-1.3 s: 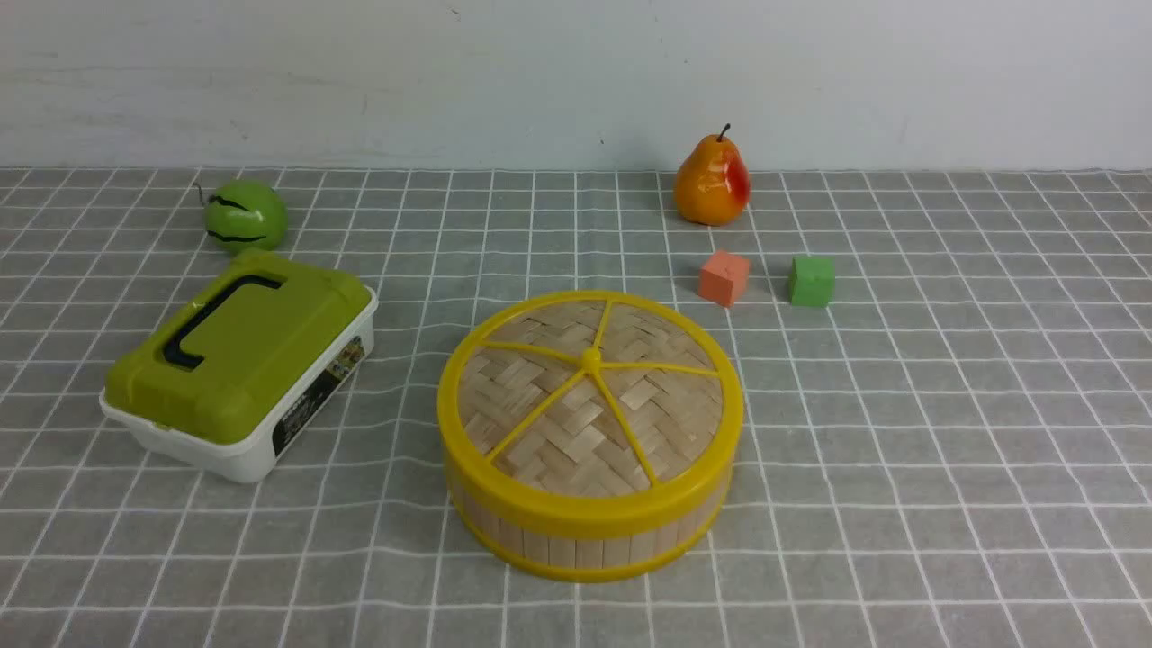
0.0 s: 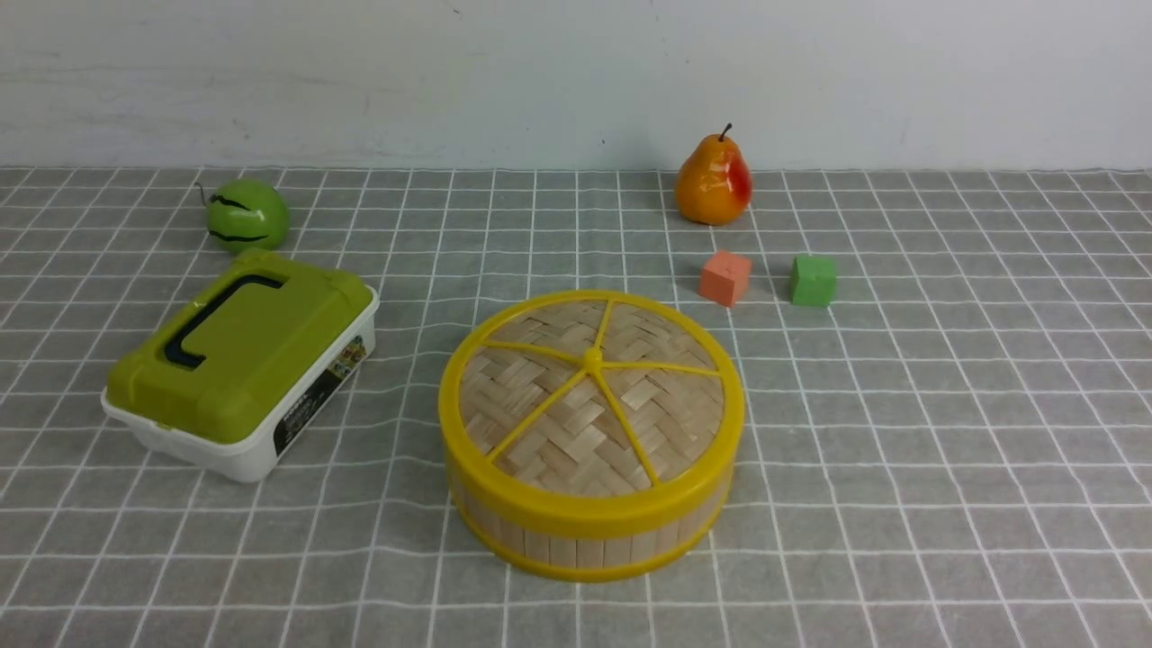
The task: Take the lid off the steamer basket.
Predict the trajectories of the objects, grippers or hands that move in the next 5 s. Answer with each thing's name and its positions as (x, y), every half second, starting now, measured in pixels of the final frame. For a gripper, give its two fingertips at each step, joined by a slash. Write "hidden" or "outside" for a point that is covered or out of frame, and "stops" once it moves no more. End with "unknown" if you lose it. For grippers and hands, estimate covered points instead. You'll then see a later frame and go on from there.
yellow-rimmed woven steamer lid: (590, 409) (590, 409) (590, 409) (590, 409) (590, 409) (590, 409) (590, 409) (590, 409) (590, 409) (652, 234) (958, 358)
robot's right gripper: outside outside outside outside outside outside (770, 280)/(775, 276) (557, 336)/(606, 297) (580, 363)/(596, 351) (640, 187)/(651, 179) (952, 286)/(965, 281)

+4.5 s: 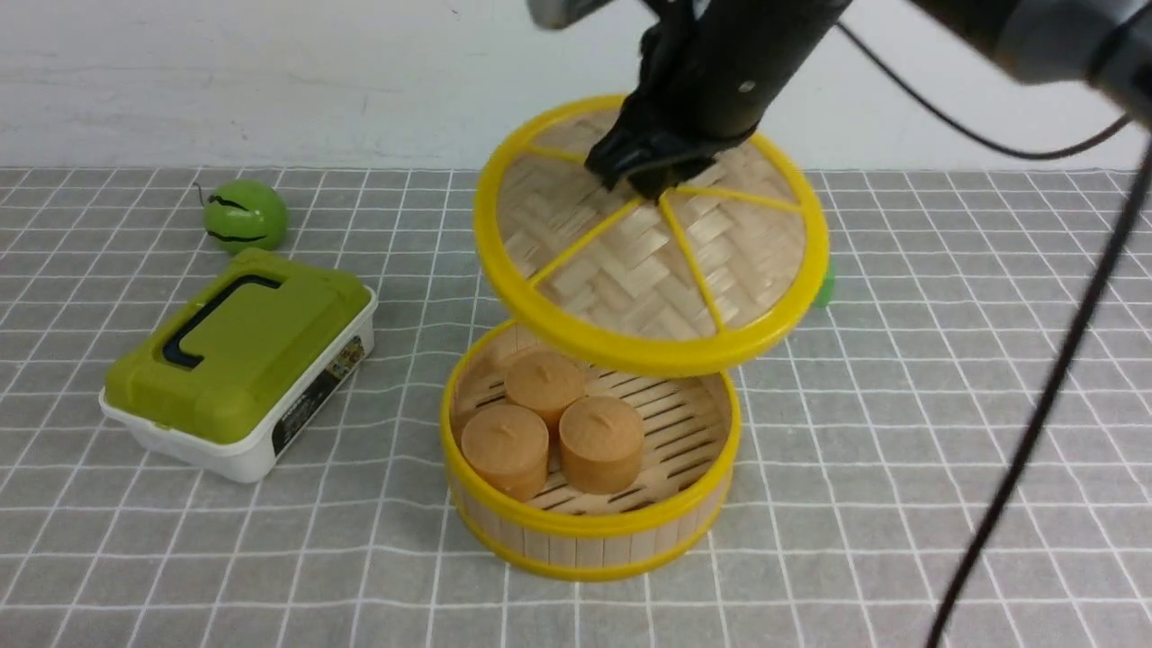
yellow-rimmed woven steamer lid: (652, 234) (958, 358) (907, 448) stops
robot's right gripper: (640, 187)/(651, 179) (952, 286)/(965, 281) (896, 393)/(918, 387) (1022, 292)/(1099, 274) outside outside outside outside stops

